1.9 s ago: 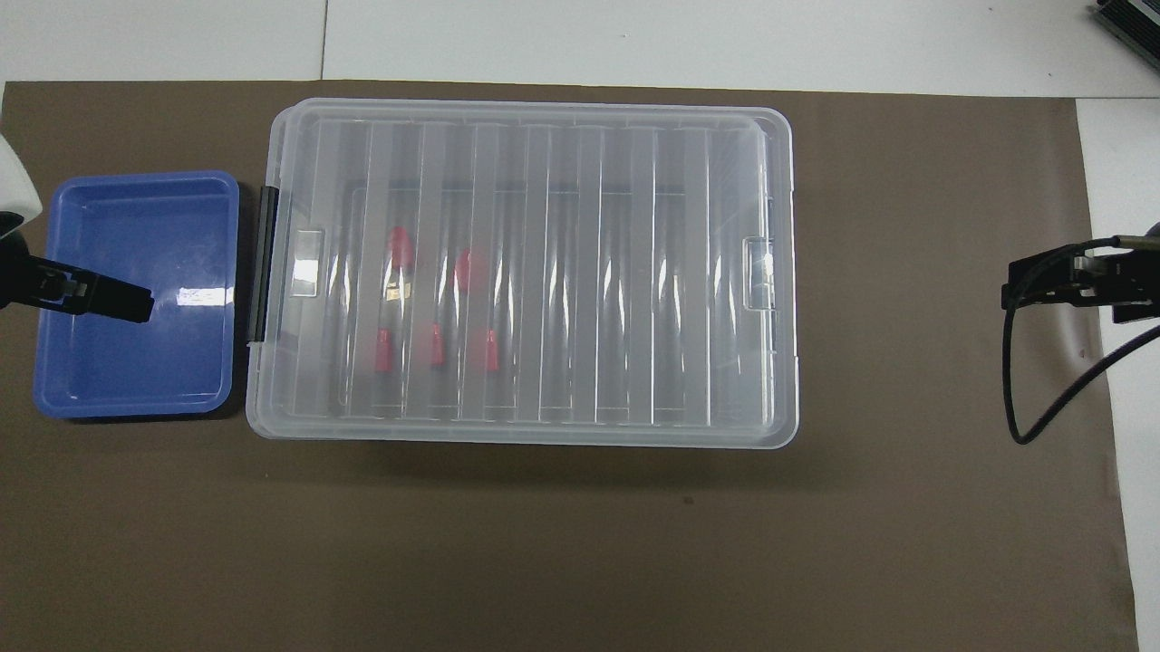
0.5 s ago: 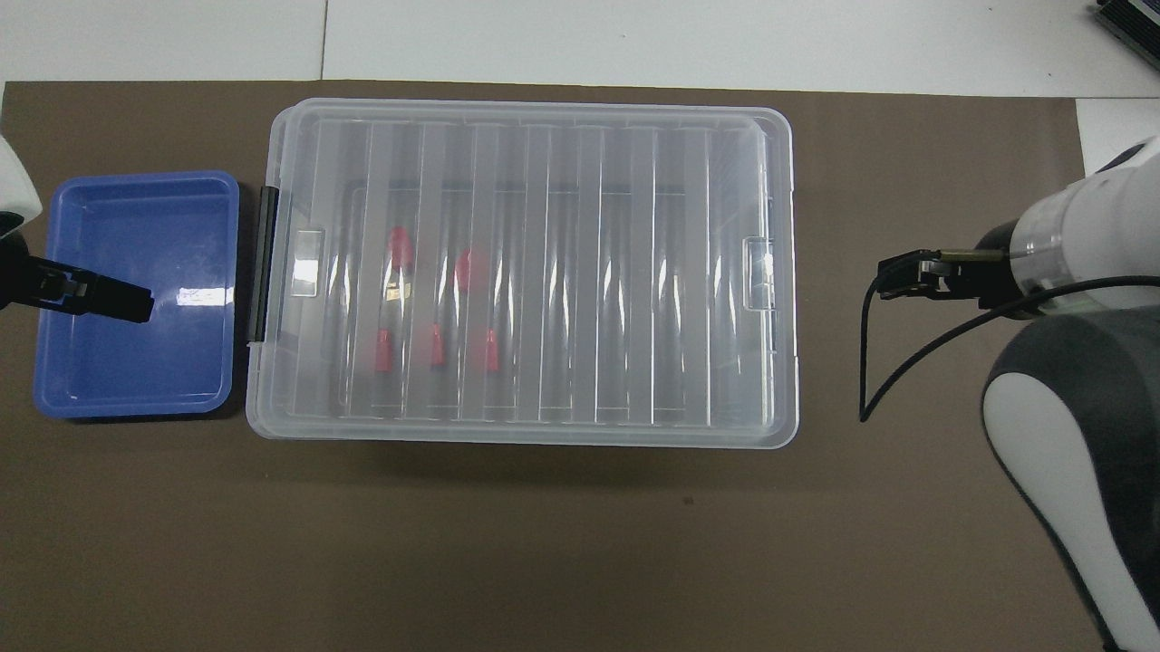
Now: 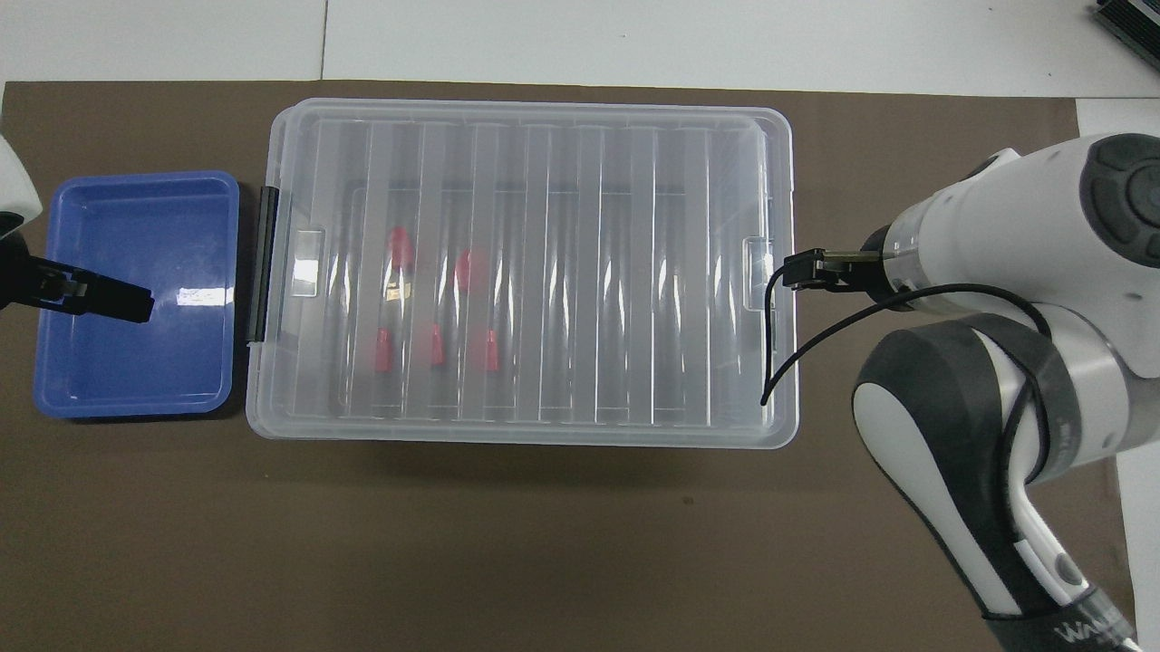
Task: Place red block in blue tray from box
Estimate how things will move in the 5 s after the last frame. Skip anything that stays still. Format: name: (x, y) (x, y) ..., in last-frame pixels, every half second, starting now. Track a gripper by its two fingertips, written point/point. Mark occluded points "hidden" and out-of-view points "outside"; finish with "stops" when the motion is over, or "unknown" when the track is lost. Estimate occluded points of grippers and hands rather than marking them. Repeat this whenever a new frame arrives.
clear plastic lid: (527, 272) (527, 272) (527, 272) (528, 272) (566, 272) (618, 272) (696, 275) (740, 277) stops
robot's left gripper: (139, 306)/(37, 287) (139, 306)/(37, 287) (139, 306)/(37, 287) (139, 306)/(37, 287) (139, 306)/(37, 287) (139, 306)/(37, 287) (138, 305)/(36, 287) (179, 253)/(78, 274) (294, 255)/(205, 279) (381, 250)/(307, 270) (420, 255)/(354, 274)
robot's right gripper: (884, 287)/(802, 281) (858, 284)/(781, 279) (839, 293)/(765, 289) (846, 292)/(771, 290) (884, 281)/(810, 285) (946, 271)/(872, 283) (1008, 269)/(935, 290) (1053, 271)/(982, 297) (1053, 268)/(982, 295) (1055, 274)/(975, 293) (1040, 288)/(952, 283)

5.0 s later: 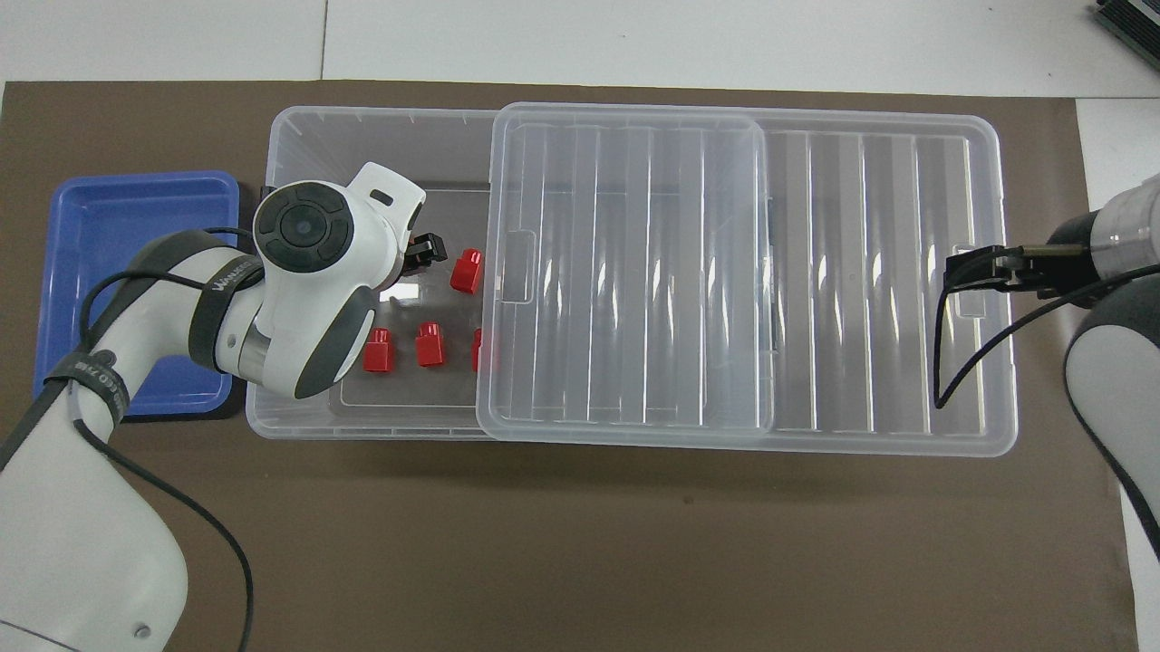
red block: hidden hidden (406, 255) (406, 255) (405, 256) (402, 257) (385, 250) (290, 256) (119, 265) (51, 269) (65, 275)
robot's left gripper: (418, 255)/(353, 274) (426, 253)/(363, 271) (422, 245)/(361, 262) (425, 239)/(365, 255) (422, 241)/(373, 254) (408, 247)/(386, 253) (392, 229)/(367, 237) (314, 243)/(284, 250) (141, 259)/(106, 260) (66, 268)/(33, 266) (93, 279)/(64, 278)
robot's right gripper: (1039, 288)/(951, 284) (1104, 293)/(1005, 281) (1112, 298)/(1011, 286) (1105, 298)/(1005, 287) (1107, 301)/(1006, 291) (1105, 305)/(1004, 296) (1104, 311)/(1003, 302) (1063, 290)/(1008, 286) (1059, 275)/(1059, 275) (1039, 260)/(1038, 260) (1007, 257)/(1006, 257)

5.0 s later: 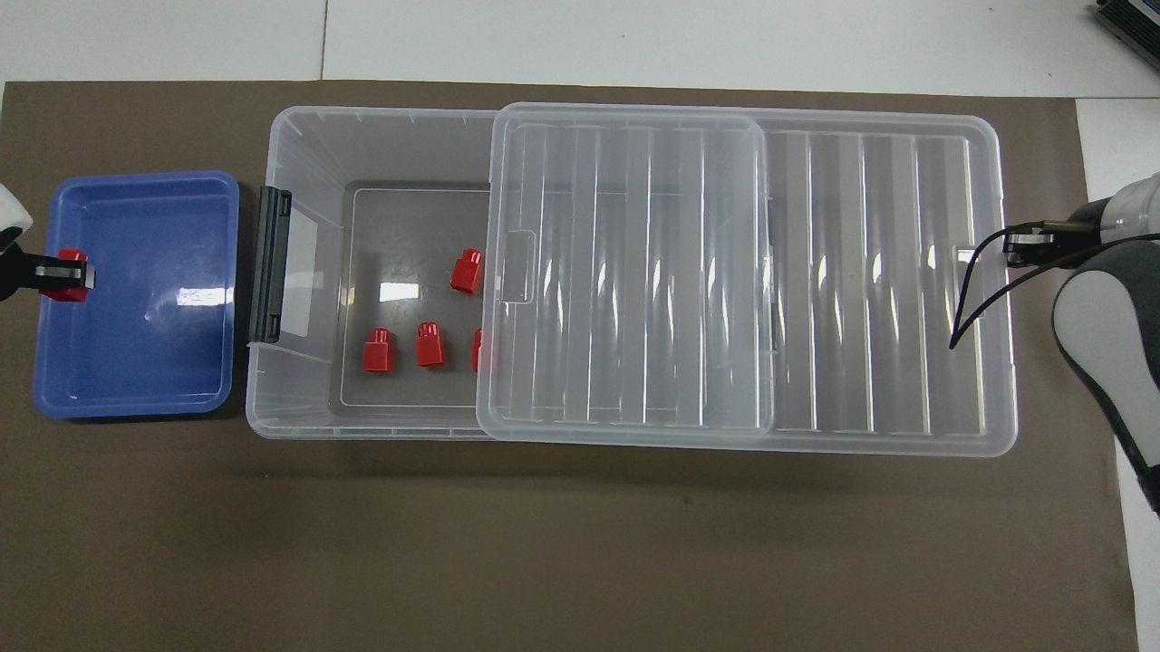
clear plastic lid: (747, 279) (690, 275) (623, 273) (573, 273) (548, 273) (524, 272) stops
red block: (67, 275) (138, 284) (156, 281) (163, 279) stops
robot's left gripper: (99, 282)/(70, 281) (151, 283)/(125, 282) (165, 280)/(140, 279) (175, 277)/(151, 277) (181, 274)/(157, 274) (197, 276)/(142, 276) (192, 280)/(136, 280) (154, 284)/(92, 285) (107, 285)/(22, 283) (86, 284)/outside (132, 281)/(41, 269)
robot's right gripper: (1003, 256)/(1002, 256) (951, 253)/(950, 253) (886, 265)/(885, 265) (833, 278)/(832, 278) (804, 284)/(804, 284) (799, 284)/(799, 284) (863, 278)/(854, 279) (1022, 271)/(940, 263) (1100, 298)/(997, 286) (1108, 312)/(1005, 298) (1107, 317)/(1004, 304)

